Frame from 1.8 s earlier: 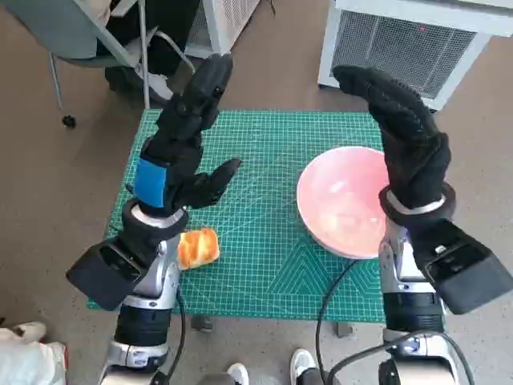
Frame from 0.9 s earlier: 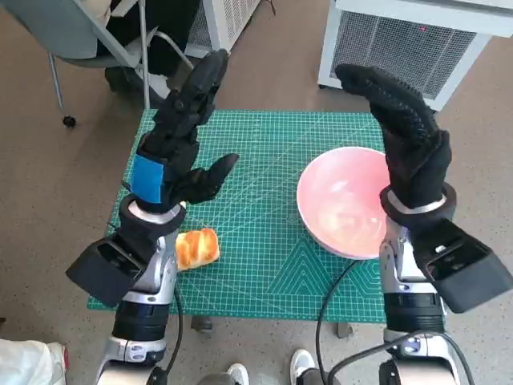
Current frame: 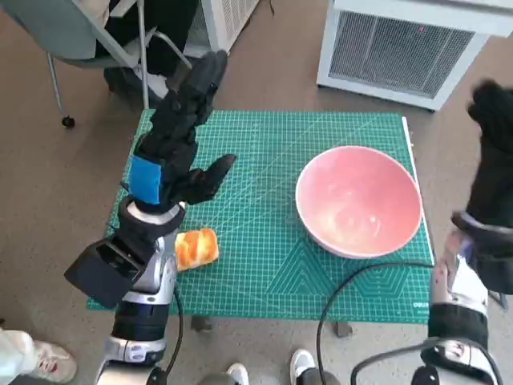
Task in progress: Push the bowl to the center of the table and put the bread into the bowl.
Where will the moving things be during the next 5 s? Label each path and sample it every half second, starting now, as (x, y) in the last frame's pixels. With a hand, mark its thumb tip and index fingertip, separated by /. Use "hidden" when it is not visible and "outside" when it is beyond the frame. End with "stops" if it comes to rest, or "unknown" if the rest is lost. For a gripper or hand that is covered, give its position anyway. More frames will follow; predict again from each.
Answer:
pink bowl: (358, 202) (358, 202) (351, 200) (338, 196) (323, 192) (306, 187) (292, 184) stops
left robot hand: (233, 157)/(222, 53) (231, 158)/(220, 56) (226, 160)/(214, 59) (219, 162)/(205, 61) (207, 166)/(191, 67) (186, 175)/(167, 77) (165, 183)/(142, 87) (164, 220)/(156, 138) (171, 254)/(175, 183) (195, 274)/(201, 209) (202, 275)/(206, 214)
right robot hand: (508, 132)/(476, 90) (509, 161)/(474, 129) (490, 167)/(454, 144) (458, 157)/(422, 142) (432, 144)/(396, 133) (416, 126)/(378, 116) (405, 104)/(368, 98) (433, 93)/(370, 62) (453, 92)/(367, 40) (448, 113)/(354, 55) (445, 116)/(350, 60)

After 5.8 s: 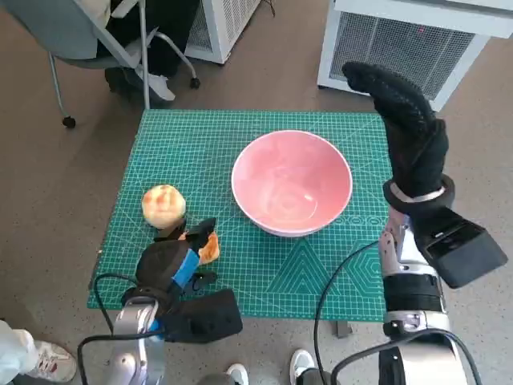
long ridged bread loaf: (185, 250) (184, 249) (182, 248) (193, 228) (222, 177) (252, 140) (285, 152) (291, 179) (293, 182) (294, 195) (294, 200)
left robot hand: (215, 277)/(214, 221) (211, 272)/(213, 223) (206, 268)/(213, 225) (216, 247)/(227, 205) (247, 202)/(262, 153) (278, 168)/(297, 115) (304, 176)/(328, 130) (291, 198)/(328, 150) (264, 193)/(293, 125) (219, 192)/(237, 121) (197, 202)/(211, 138)
right robot hand: (441, 122)/(345, 67) (440, 124)/(344, 70) (440, 127)/(342, 73) (440, 129)/(340, 75) (441, 132)/(340, 77) (443, 136)/(340, 78) (450, 140)/(345, 77) (458, 147)/(352, 79) (456, 150)/(352, 82) (453, 149)/(350, 83) (448, 146)/(346, 83)

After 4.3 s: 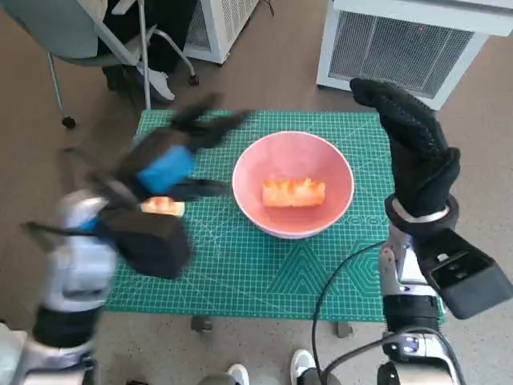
long ridged bread loaf: (293, 193) (294, 198) (295, 202) stops
round bread bun: (163, 206) (163, 206) (163, 206) (163, 206) (163, 206) (163, 206) (168, 178) (207, 138) (267, 134) (279, 164) (296, 168)
left robot hand: (228, 188)/(248, 114) (206, 198)/(221, 131) (184, 208)/(195, 148) (165, 217)/(176, 165) (164, 219)/(183, 184) (165, 218)/(182, 194) (176, 190)/(188, 165) (215, 153)/(227, 122) (271, 152)/(290, 123) (280, 178)/(307, 153) (289, 178)/(320, 122)
right robot hand: (455, 150)/(352, 83) (450, 147)/(348, 83) (446, 145)/(344, 83) (443, 143)/(342, 82) (450, 142)/(346, 80) (450, 141)/(346, 80) (449, 142)/(345, 80) (449, 142)/(344, 81) (449, 144)/(345, 82) (450, 147)/(347, 82) (454, 147)/(348, 79)

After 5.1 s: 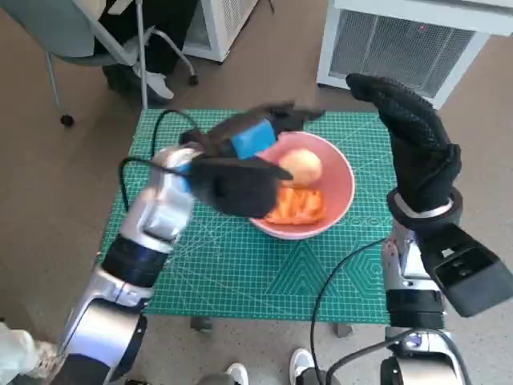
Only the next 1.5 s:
left robot hand: (291, 176)/(323, 113) (281, 142)/(278, 44) (256, 144)/(240, 44) (236, 142)/(225, 38)
right robot hand: (455, 147)/(349, 79) (462, 136)/(350, 70) (469, 120)/(353, 50) (467, 110)/(349, 38)

